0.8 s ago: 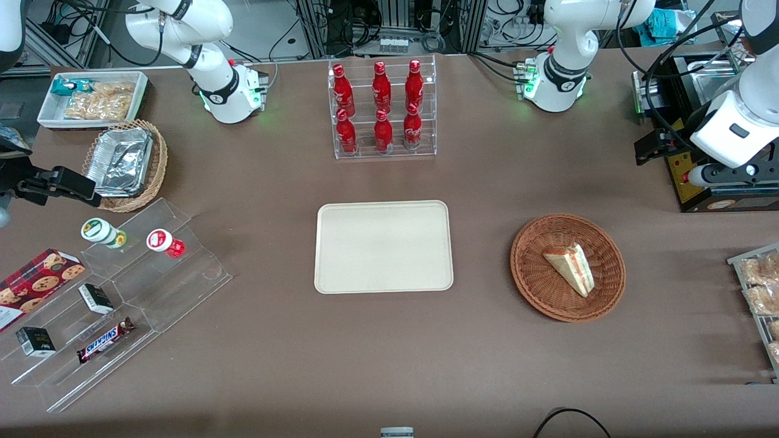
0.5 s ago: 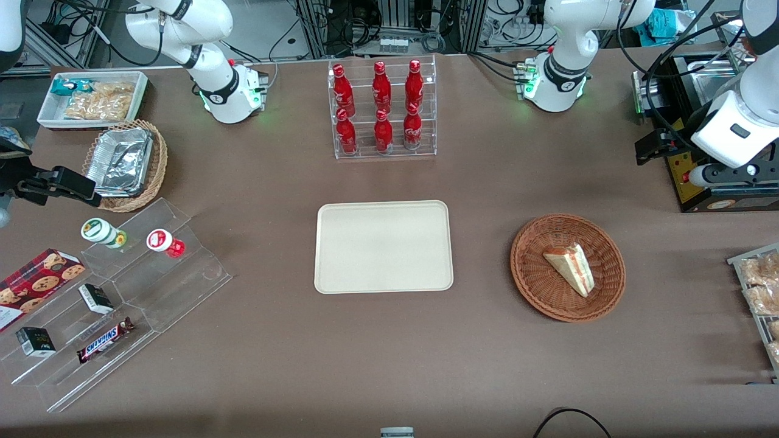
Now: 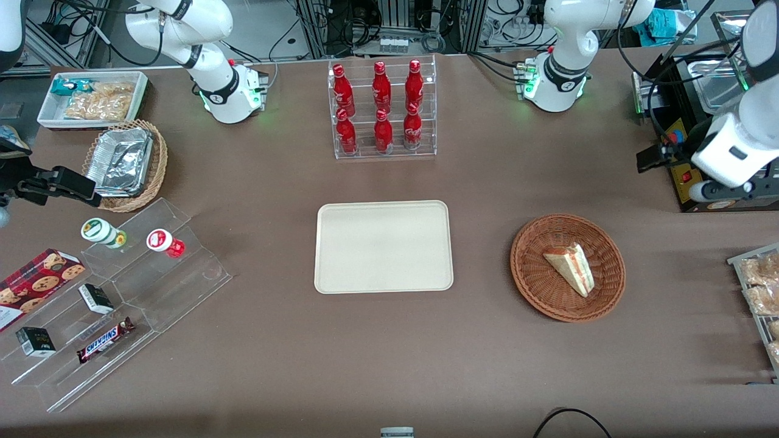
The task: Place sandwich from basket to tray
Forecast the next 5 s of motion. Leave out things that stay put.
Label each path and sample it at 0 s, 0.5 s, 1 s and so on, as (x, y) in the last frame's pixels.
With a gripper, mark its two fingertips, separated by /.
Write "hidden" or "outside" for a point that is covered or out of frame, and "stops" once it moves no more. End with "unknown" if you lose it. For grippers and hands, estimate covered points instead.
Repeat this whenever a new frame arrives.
triangular sandwich: (571, 268) (571, 268) (571, 268) (571, 268) (571, 268) (571, 268) (554, 259) (498, 253) (436, 248) (395, 245) (388, 243)
gripper: (641, 168)/(689, 164) (611, 203)/(652, 199) (586, 248)/(617, 230) (576, 275)/(597, 250) (562, 274)/(583, 249) (560, 269)/(575, 251) (560, 253)/(568, 246) (495, 240)/(500, 238) (421, 232)/(426, 231) (392, 227)/(397, 226) (385, 230)/(390, 230)

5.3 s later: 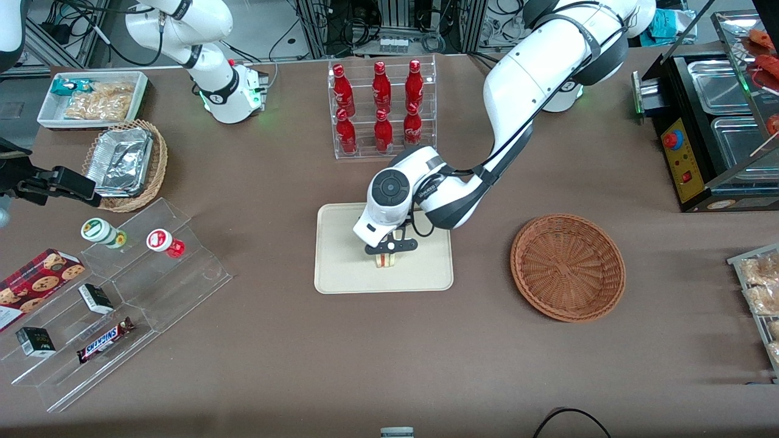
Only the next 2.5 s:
gripper: (378, 229)/(391, 228) (369, 227)/(402, 223) (417, 219)/(455, 211) (463, 224)/(501, 217) (532, 201)/(575, 197) (578, 169)/(625, 164)

